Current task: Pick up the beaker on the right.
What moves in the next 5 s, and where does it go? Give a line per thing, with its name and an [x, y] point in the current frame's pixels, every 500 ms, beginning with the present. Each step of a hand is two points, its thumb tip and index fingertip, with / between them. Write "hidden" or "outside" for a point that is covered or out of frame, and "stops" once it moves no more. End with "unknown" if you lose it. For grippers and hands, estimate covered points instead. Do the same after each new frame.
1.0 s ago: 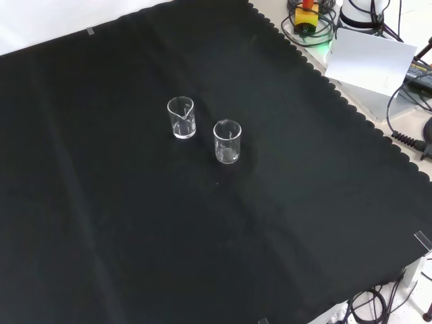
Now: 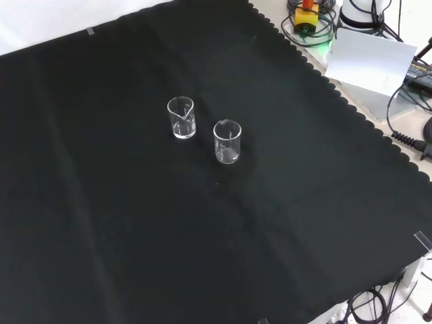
five-fingered robot hand: outside outside outside outside outside [196, 72]/[149, 70] [197, 85]/[150, 85] [197, 93]/[150, 96] [198, 96]/[151, 101] [198, 101]/[152, 107] [198, 106]/[154, 114]

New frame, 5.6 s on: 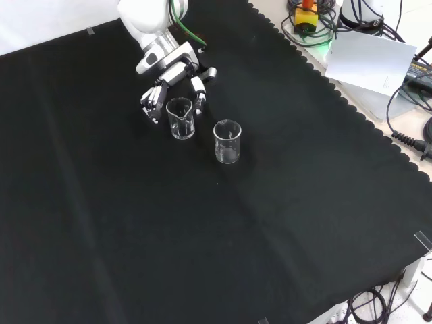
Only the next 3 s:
clear glass beaker: [181, 119] [181, 119] [181, 119] [181, 119] [179, 112] [177, 105] [175, 101]
five-fingered robot hand: [198, 113]/[156, 122] [200, 114]/[158, 124] [200, 116]/[159, 126] [198, 117]/[159, 127] [197, 113]/[160, 121] [195, 108]/[161, 115] [194, 106]/[161, 111]

